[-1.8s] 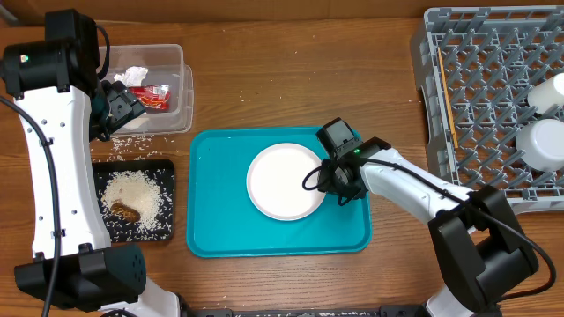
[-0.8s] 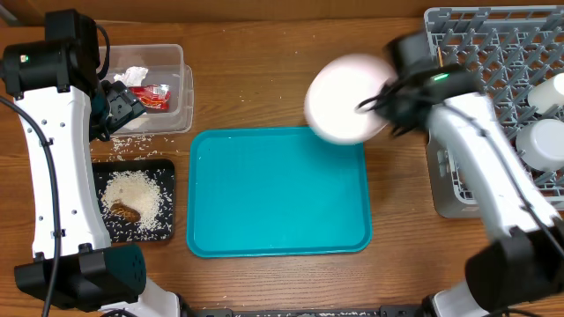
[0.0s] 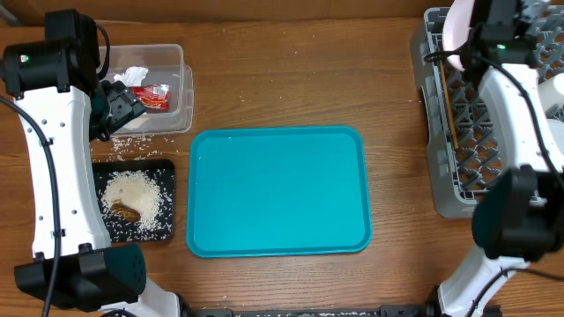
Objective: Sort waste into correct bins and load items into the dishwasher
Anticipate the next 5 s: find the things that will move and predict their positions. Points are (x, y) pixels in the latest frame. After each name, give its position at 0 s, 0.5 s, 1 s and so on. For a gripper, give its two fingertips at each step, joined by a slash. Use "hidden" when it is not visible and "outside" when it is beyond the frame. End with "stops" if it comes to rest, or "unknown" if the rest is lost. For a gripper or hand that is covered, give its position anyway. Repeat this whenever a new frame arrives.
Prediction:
pale pink plate: (461, 31) (456, 46) (467, 47) (468, 47) (461, 52) stops
robot's right gripper: (515, 46)/(515, 46) (500, 54)/(505, 55) outside/(538, 16) (546, 44)/(546, 44) (494, 43)/(494, 43) (521, 37)/(527, 43) (464, 143)/(466, 144) (407, 197)/(444, 215) (406, 190)/(446, 203) (374, 192)/(411, 178) (371, 194)/(409, 171)

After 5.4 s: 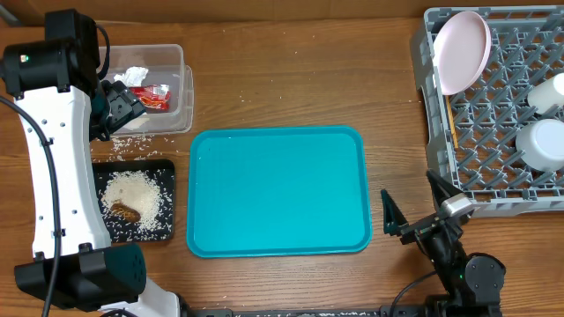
robot's left gripper: (85, 151)/(129, 119) (85, 151)/(129, 119) (85, 151)/(129, 119) (85, 151)/(129, 119) (85, 152)/(129, 120) (105, 142)/(149, 112) (128, 106)/(179, 88) (141, 133)/(190, 119) (158, 198)/(201, 187) (152, 191)/(196, 183) (155, 187)/(201, 185)
robot's right gripper: (384, 189)/(427, 171) (407, 179)/(454, 176) stops

